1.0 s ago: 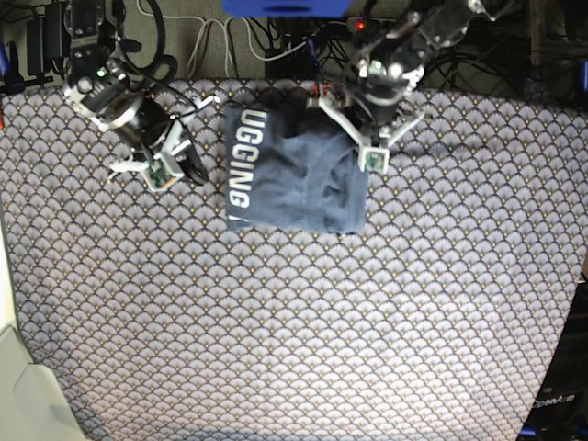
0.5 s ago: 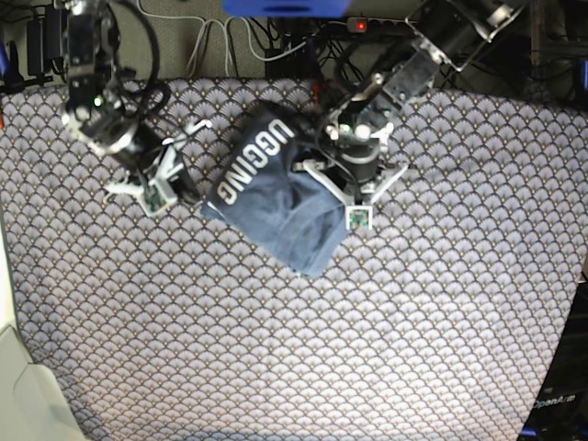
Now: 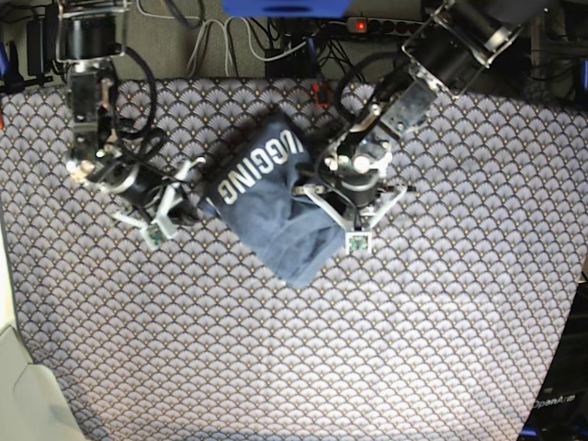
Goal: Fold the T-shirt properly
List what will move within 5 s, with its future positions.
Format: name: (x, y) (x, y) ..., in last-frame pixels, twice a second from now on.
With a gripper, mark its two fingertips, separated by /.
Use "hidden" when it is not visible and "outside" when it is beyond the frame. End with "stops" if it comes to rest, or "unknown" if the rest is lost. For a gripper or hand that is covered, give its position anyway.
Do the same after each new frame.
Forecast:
blue T-shirt with white lettering: (280, 196) (285, 193) (288, 192) (288, 192) (288, 192) (290, 194) stops
robot's left gripper: (345, 218)/(345, 218) (328, 228)/(328, 228) (326, 244)/(326, 244) (389, 227)/(388, 227) (456, 112)/(456, 112) (454, 92)/(453, 93) (453, 84)/(452, 84) (458, 81)/(458, 81) (424, 57)/(423, 57) (391, 32)/(390, 32) (400, 23)/(399, 23)
robot's right gripper: (199, 218)/(197, 219) (240, 170)/(239, 171) (250, 145)/(248, 146) (200, 153)/(198, 154) (259, 186)/(257, 187) (305, 198)/(304, 200) (311, 207)/(310, 208) (306, 222)/(305, 223) (226, 183)/(224, 184) (160, 109)/(159, 110) (152, 48)/(151, 48)

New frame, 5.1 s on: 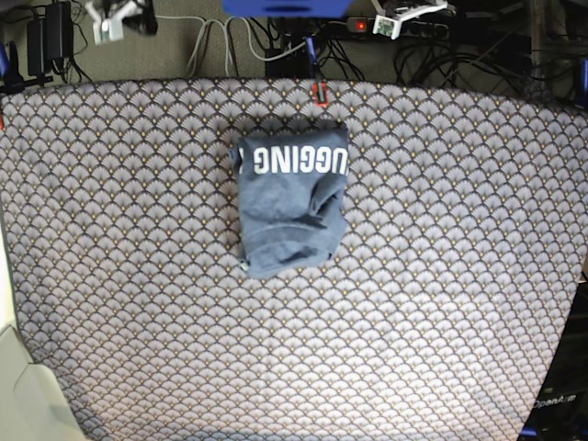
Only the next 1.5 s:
robot's left gripper: (400, 23)/(400, 23) (407, 14)/(406, 14) (413, 26)/(413, 26) (411, 38)/(411, 38)
robot's right gripper: (154, 31)/(152, 31) (151, 24)/(150, 23) (171, 6)/(169, 6) (171, 14)/(169, 15)

